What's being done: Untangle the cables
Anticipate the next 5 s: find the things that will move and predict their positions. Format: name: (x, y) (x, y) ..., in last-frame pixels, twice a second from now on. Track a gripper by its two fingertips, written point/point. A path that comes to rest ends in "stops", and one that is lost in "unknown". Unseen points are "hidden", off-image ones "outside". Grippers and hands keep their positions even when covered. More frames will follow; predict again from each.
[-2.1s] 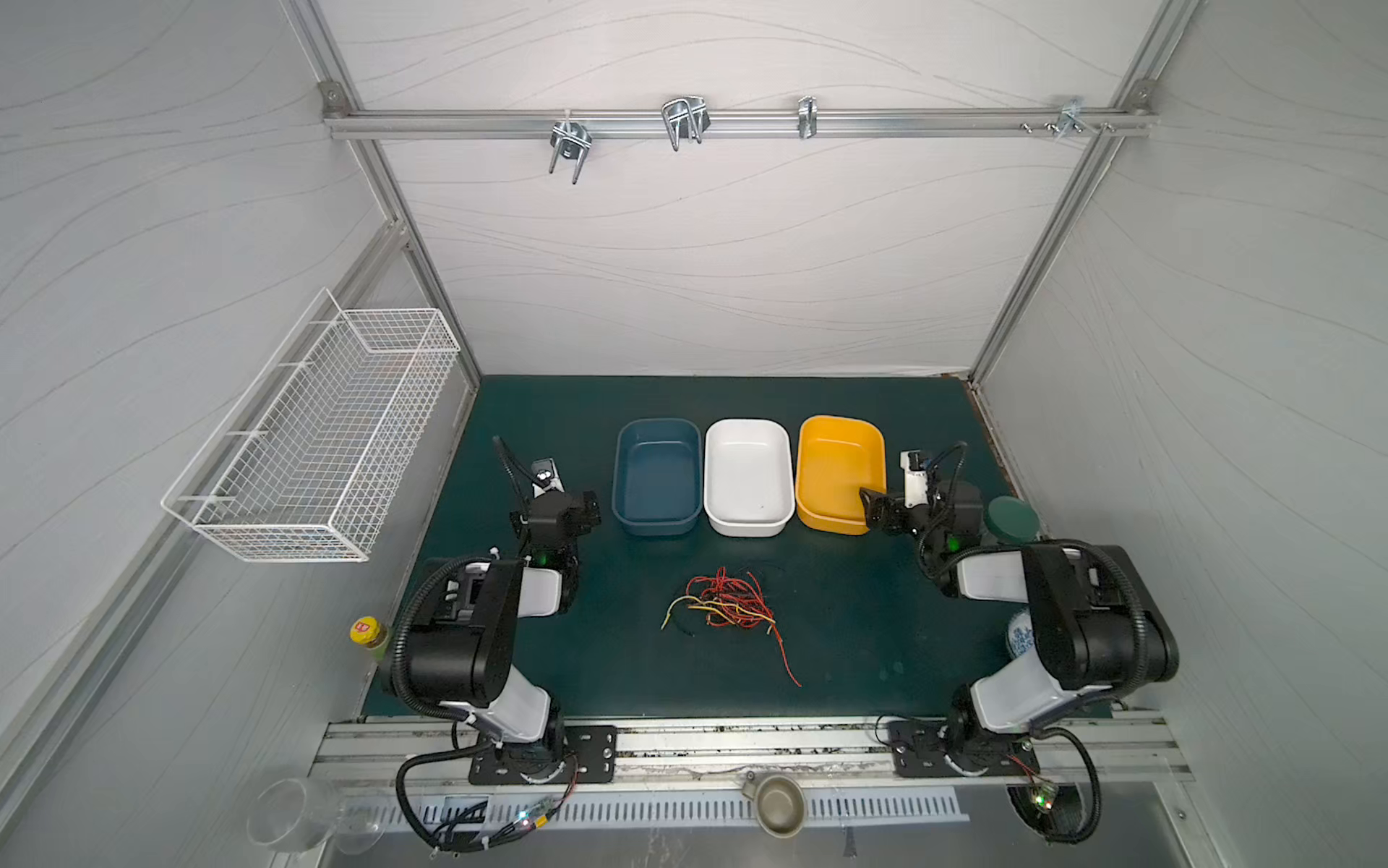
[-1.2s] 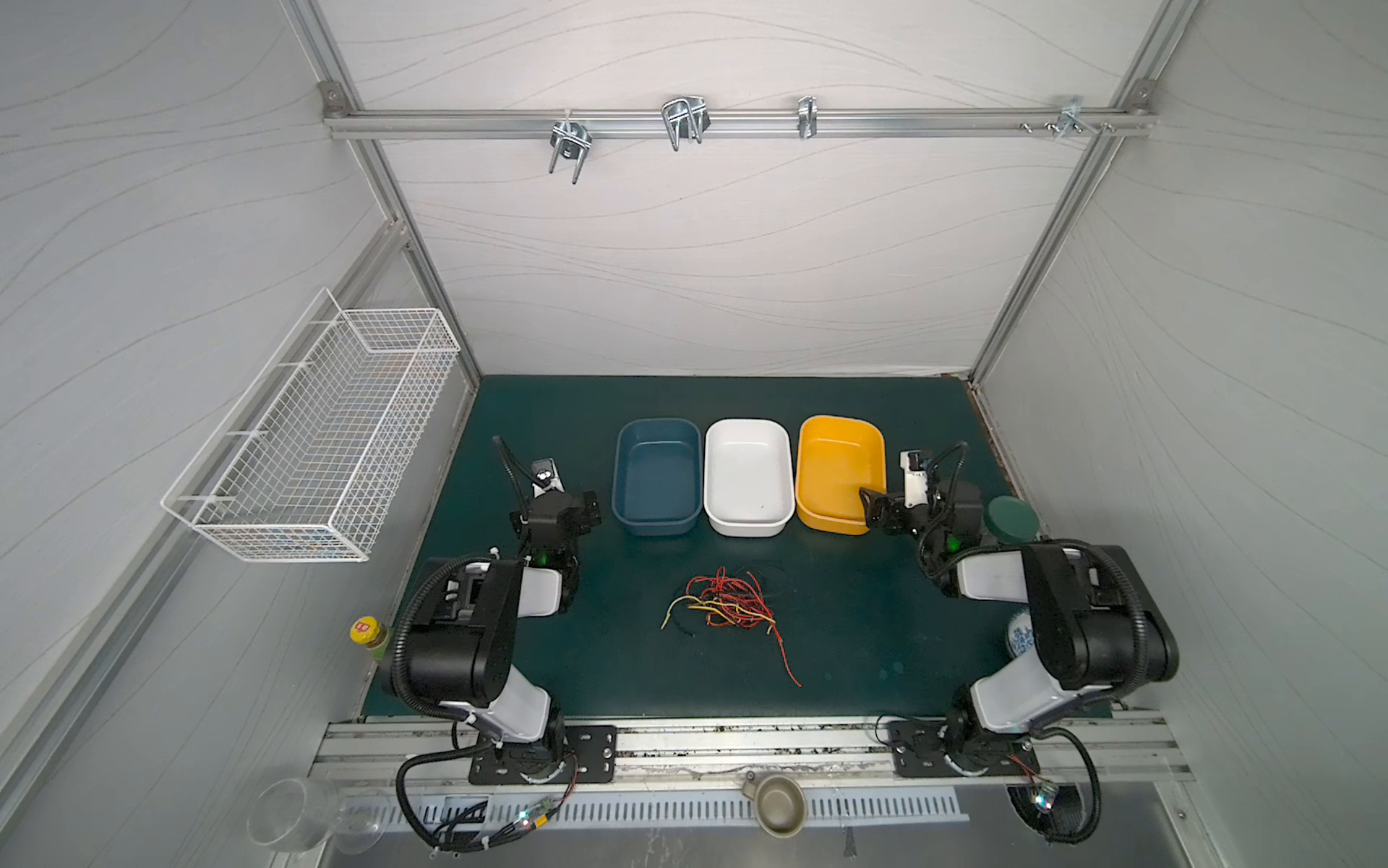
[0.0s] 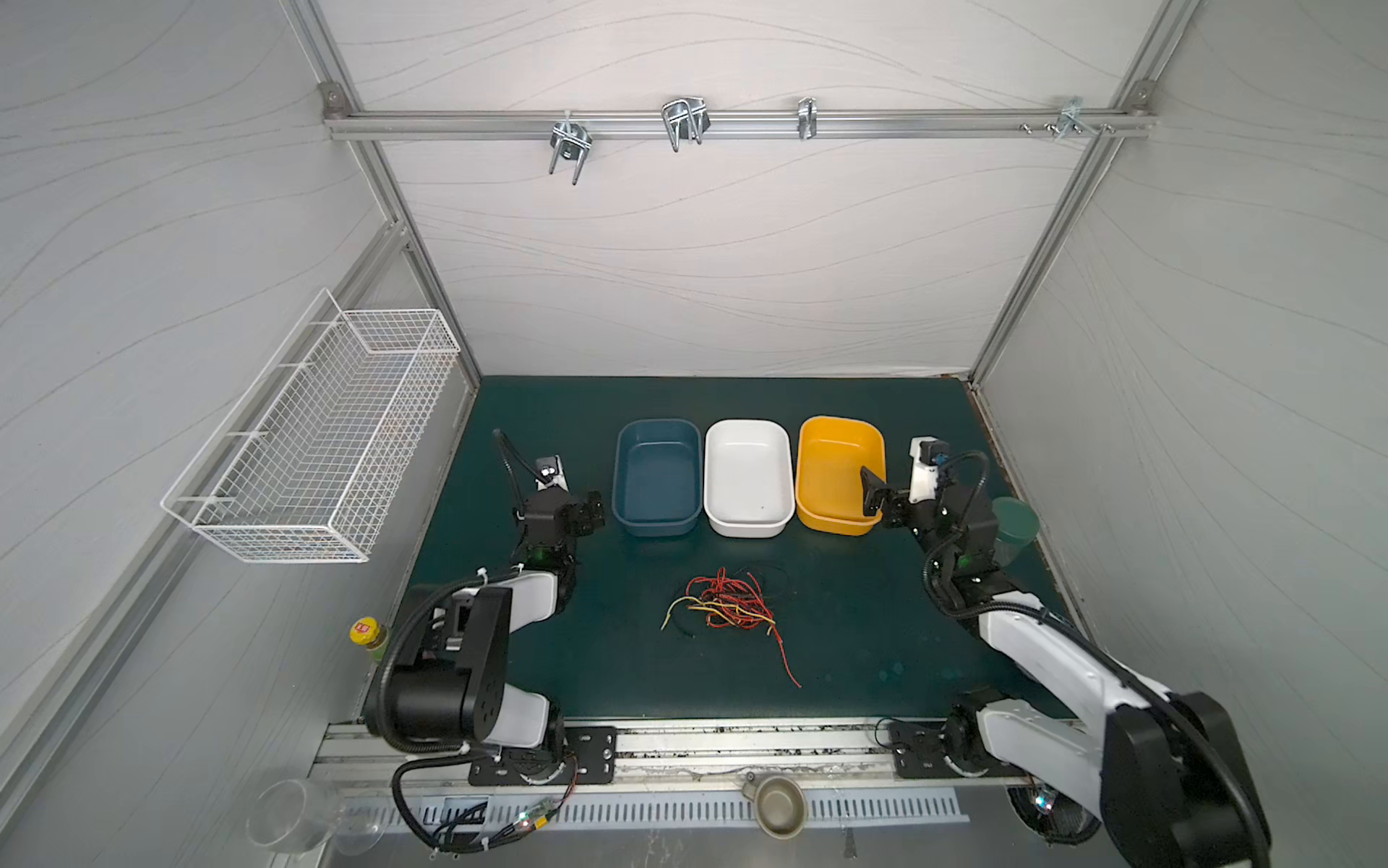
left gripper: (581, 495)/(601, 497) (571, 454)/(590, 474) (594, 491)/(610, 517) (612, 527)/(622, 562) (613, 528)/(623, 562) (621, 531)/(630, 566) (647, 546)/(653, 576) (667, 565)/(671, 587) (681, 582)/(681, 596) stops
right gripper: (863, 469)/(865, 512) (871, 470)/(871, 508) (779, 561)/(796, 598) (731, 630)/(755, 668) (717, 612)/(737, 635) (728, 606)/(736, 615) (746, 609)/(753, 618) stops

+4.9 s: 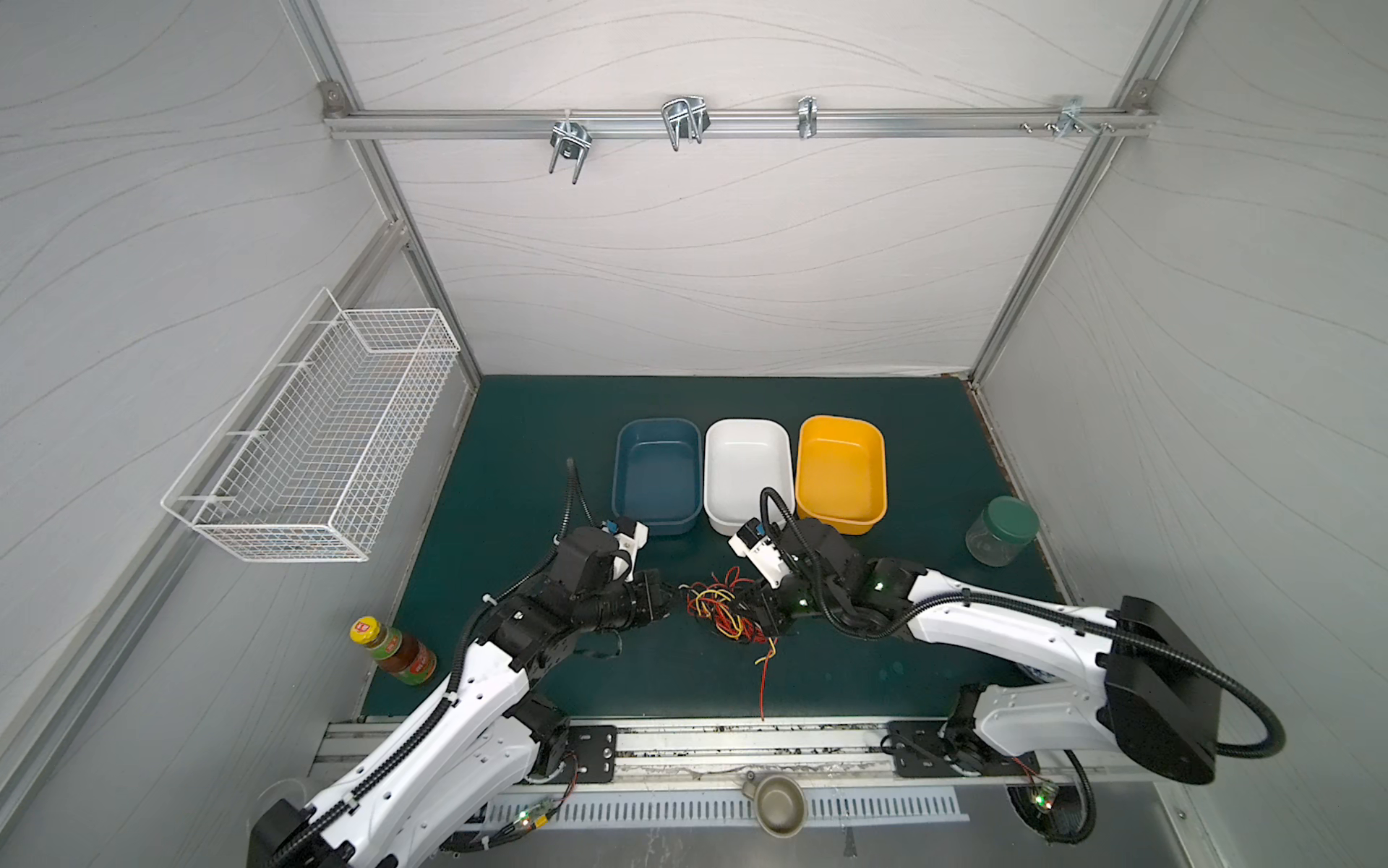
long yellow cable: (718, 603) (709, 590) (721, 578) (735, 575) (736, 571) (734, 569) (721, 573) (699, 581) (689, 587) (716, 593) (730, 588)
short yellow cable: (748, 629) (728, 606) (735, 595) (744, 587) (745, 580) (747, 577) (735, 582) (709, 598) (694, 609) (721, 613) (739, 609)
long red cable: (729, 605) (716, 607) (718, 603) (729, 599) (732, 588) (736, 586) (738, 591) (740, 595) (747, 598) (759, 606) (763, 607)
short red cable: (757, 647) (751, 621) (734, 610) (738, 606) (742, 597) (748, 593) (757, 594) (769, 592) (780, 599) (788, 616) (790, 616)
black cable: (724, 599) (720, 595) (722, 589) (734, 580) (739, 570) (744, 563) (751, 559) (759, 557) stops
left gripper: (677, 586)/(677, 595) (674, 575)/(674, 584) (693, 565)/(693, 574) (715, 559)/(715, 568) (716, 558)/(716, 567) (707, 559)/(707, 568) (692, 558)/(692, 567) (673, 561)/(673, 569) (669, 565)/(669, 573) (697, 561)/(697, 570) (703, 551)/(703, 560)
right gripper: (755, 612)/(761, 621) (760, 616)/(764, 625) (753, 604)/(757, 615) (734, 621)/(739, 629) (738, 610)/(742, 619) (758, 600)/(762, 609) (774, 594)/(778, 603) (793, 593)/(796, 602) (795, 589)/(798, 602) (754, 589)/(761, 615) (758, 590)/(766, 615)

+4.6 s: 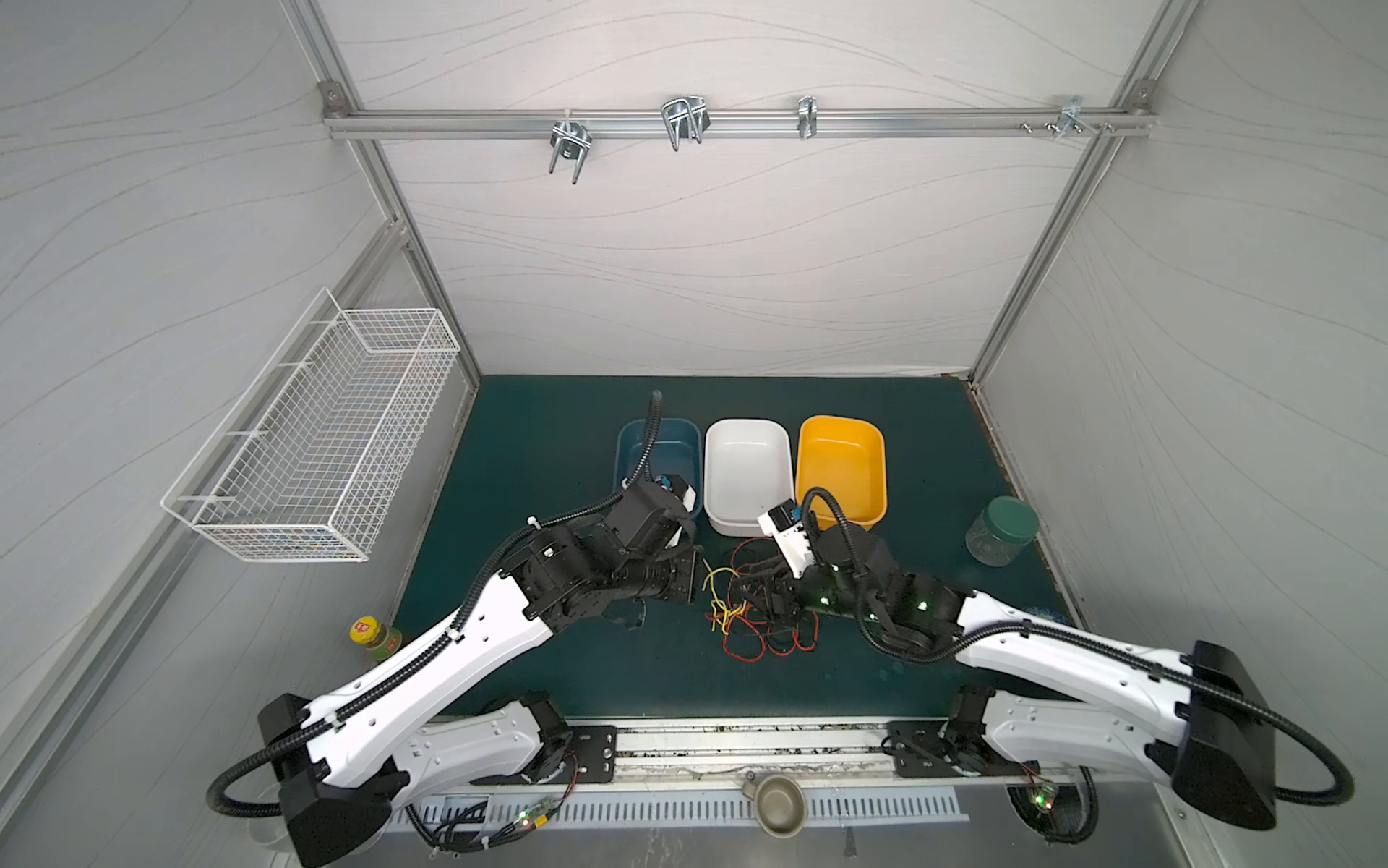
long yellow cable: (722, 595) (732, 586) (742, 578) (747, 571) (747, 565) (748, 559) (740, 557) (729, 556) (718, 556) (682, 588) (695, 589)
short yellow cable: (729, 614) (741, 608) (754, 601) (757, 594) (753, 587) (749, 579) (746, 575) (744, 573) (742, 571) (680, 610) (701, 613)
short red cable: (789, 618) (790, 616) (791, 613) (789, 610) (785, 607) (782, 604) (785, 596) (790, 588) (796, 579) (827, 570) (833, 588)
left gripper: (703, 560)/(703, 569) (704, 549)/(704, 558) (704, 538)/(704, 547) (708, 531)/(707, 540) (712, 528)/(711, 536) (717, 524)/(715, 532) (709, 520)/(707, 529) (698, 517)/(696, 526) (687, 514)/(685, 523) (653, 563)/(647, 568) (667, 561)/(661, 567)
right gripper: (744, 590)/(753, 618) (762, 589)/(769, 614) (780, 588)/(785, 609) (778, 593)/(783, 611) (764, 600)/(769, 616) (749, 608)/(755, 622) (767, 600)/(772, 613) (793, 589)/(797, 600) (820, 577)/(822, 588) (854, 597)/(856, 606) (835, 582)/(839, 603)

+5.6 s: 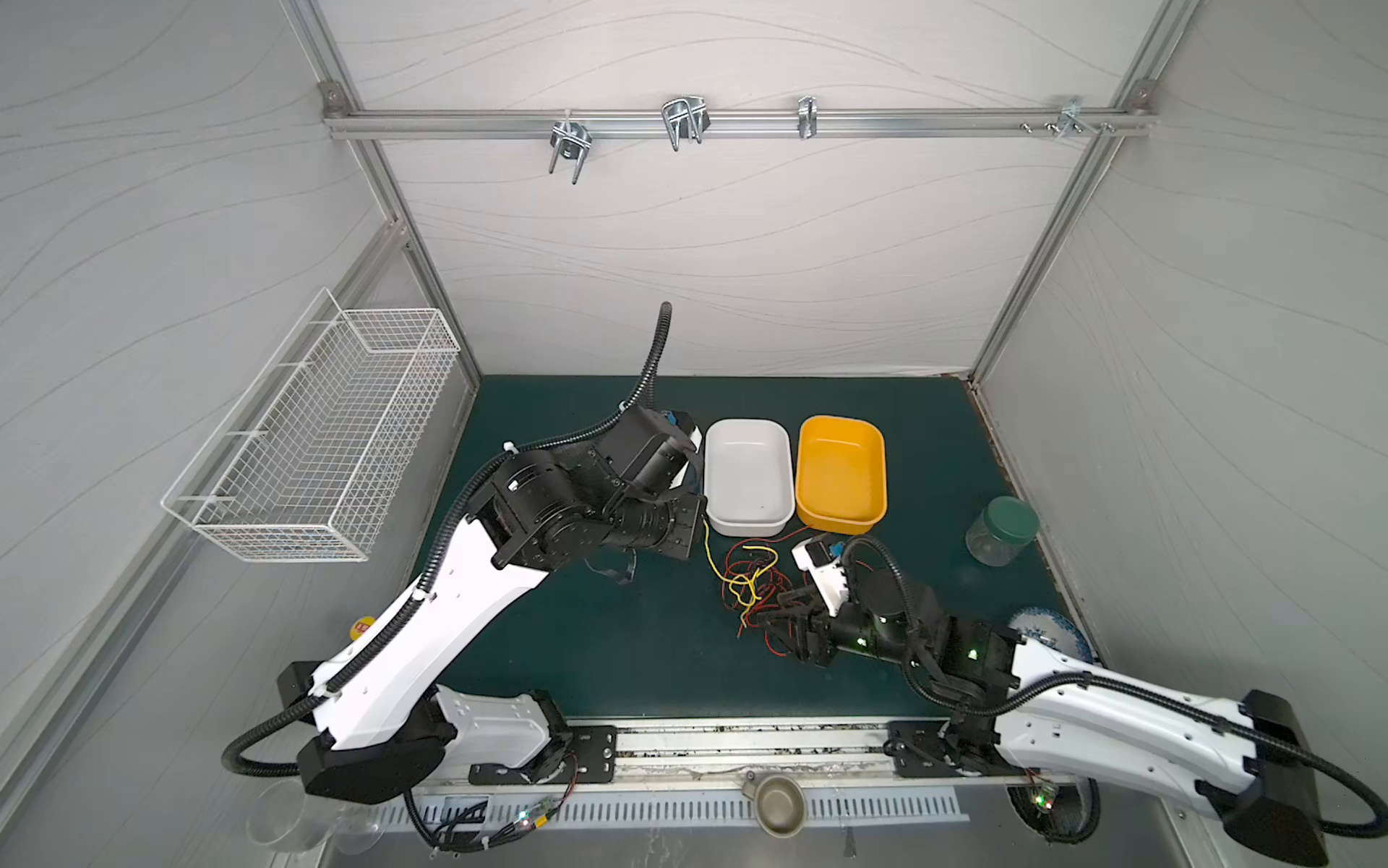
long yellow cable: (735, 564) (736, 562) (727, 559) (700, 569) (663, 585) (684, 581) (744, 566) (763, 562) (766, 556) (744, 557) (711, 556)
short yellow cable: (746, 592) (748, 591) (741, 584) (718, 587) (668, 601) (690, 607) (766, 605) (787, 603) (807, 584) (802, 588) (811, 595)
short red cable: (798, 603) (790, 603) (789, 603) (814, 597) (840, 591) (839, 592) (828, 595) hidden hidden hidden (838, 582)
left gripper: (705, 516)/(703, 525) (707, 512)/(705, 521) (695, 516)/(693, 525) (665, 543)/(660, 551) (632, 572)/(625, 577) (651, 555)/(646, 561) (703, 514)/(701, 523) (714, 512)/(714, 521) (711, 516)/(711, 525) (679, 515)/(678, 524) (636, 509)/(634, 518)
right gripper: (757, 608)/(766, 631) (760, 601)/(765, 616) (763, 596)/(767, 608) (801, 591)/(805, 602) (845, 591)/(848, 604) (829, 592)/(834, 612) (783, 592)/(792, 618) (789, 614)/(796, 631) (807, 612)/(811, 623) (810, 611)/(815, 620) (821, 614)/(825, 622)

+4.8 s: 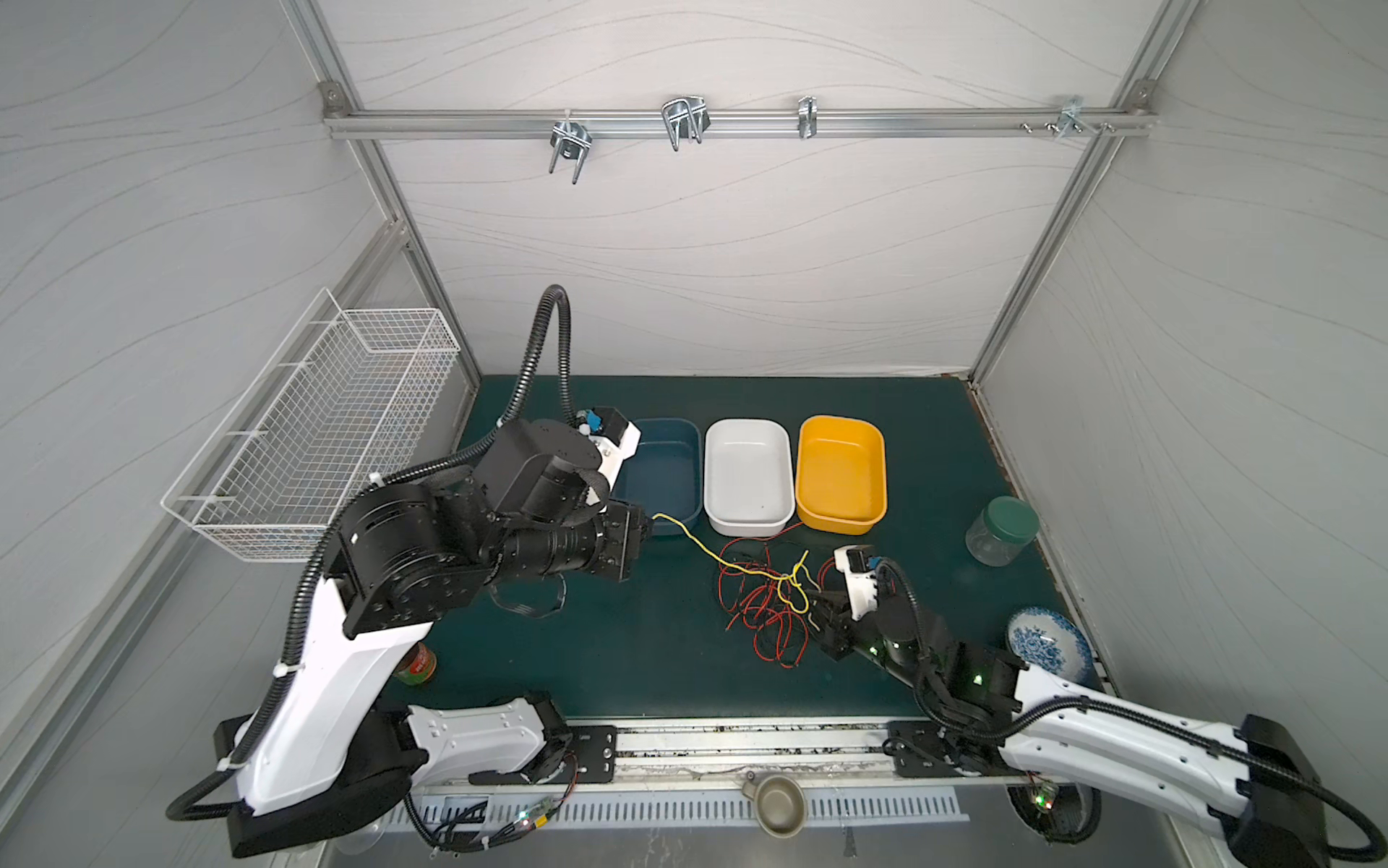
long yellow cable: (726, 558) (682, 551) (661, 521) (659, 486) (659, 488) stops
short yellow cable: (798, 592) (833, 600) (837, 610) (833, 612) (831, 613) (824, 615) stops
left gripper: (653, 514)/(651, 523) (609, 500)/(606, 508) (634, 509)/(627, 513) (675, 463)/(669, 466) (686, 463)/(680, 465) (693, 476)/(686, 478) (696, 482)/(684, 485) (699, 479)/(681, 483) (702, 466)/(682, 470) (723, 497)/(708, 516) (763, 568)/(752, 603)
right gripper: (813, 610)/(818, 618) (835, 621)/(840, 630) (839, 631)/(843, 640) (835, 631)/(839, 640) (832, 632)/(836, 641) stops

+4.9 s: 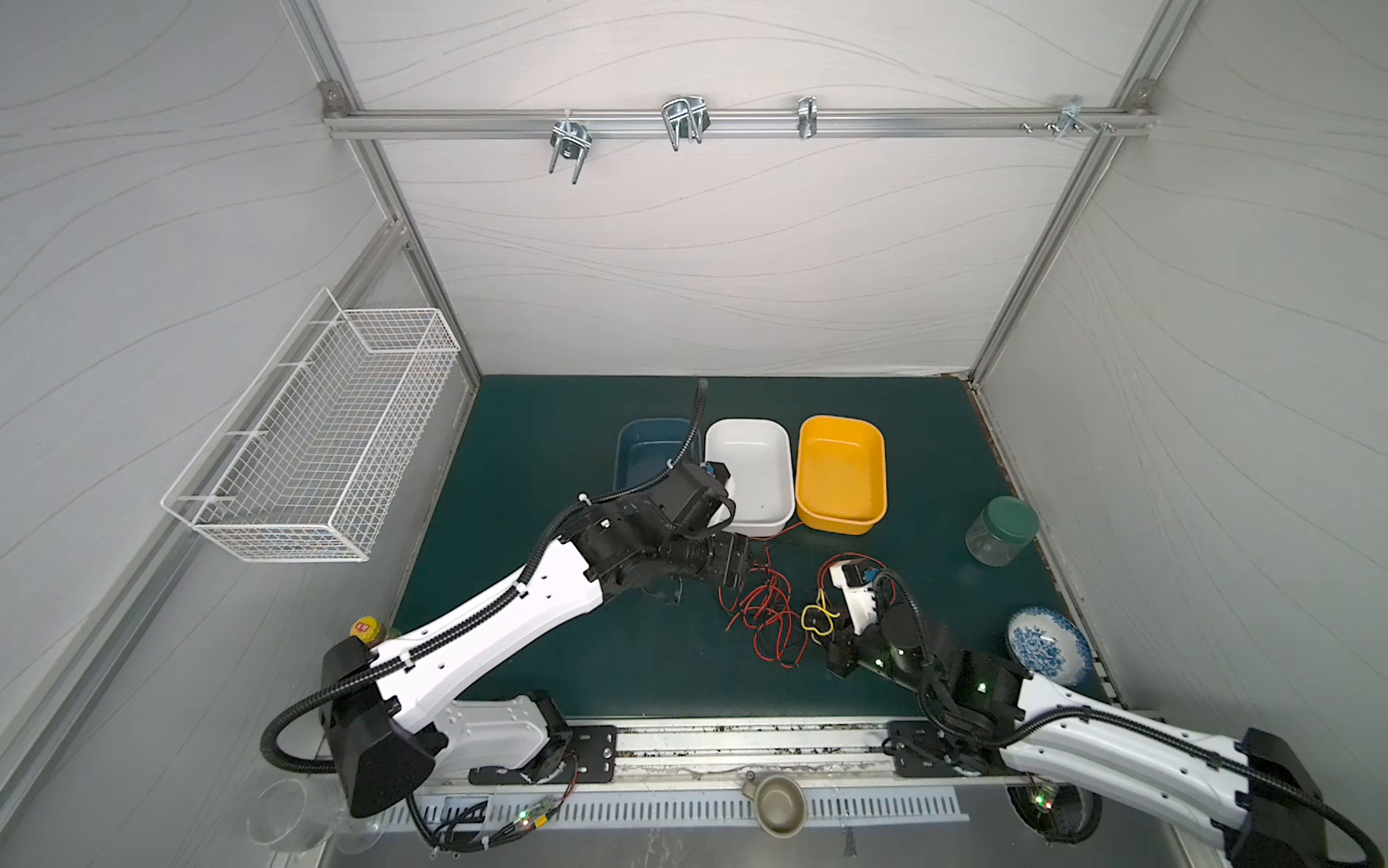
short yellow cable: (818, 616) (818, 616) (818, 618) (816, 622) (796, 614) (745, 572) (711, 523) hidden hidden (646, 456) (646, 454)
left gripper: (748, 545)/(740, 582) (805, 634)/(787, 662) (808, 630)/(793, 660) (802, 635)/(795, 649) (773, 624)/(770, 633) (725, 578)/(722, 587) (689, 530)/(687, 538) (673, 503)/(667, 507) (682, 497)/(675, 500) (683, 484)/(676, 485) (682, 472)/(674, 471)
right gripper: (822, 636)/(826, 644) (822, 636)/(826, 644) (820, 638)/(825, 646) (816, 638)/(821, 647) (807, 621)/(811, 643) (798, 607)/(809, 638) (812, 607)/(827, 646) (814, 614)/(834, 653) (803, 616)/(827, 655) stops

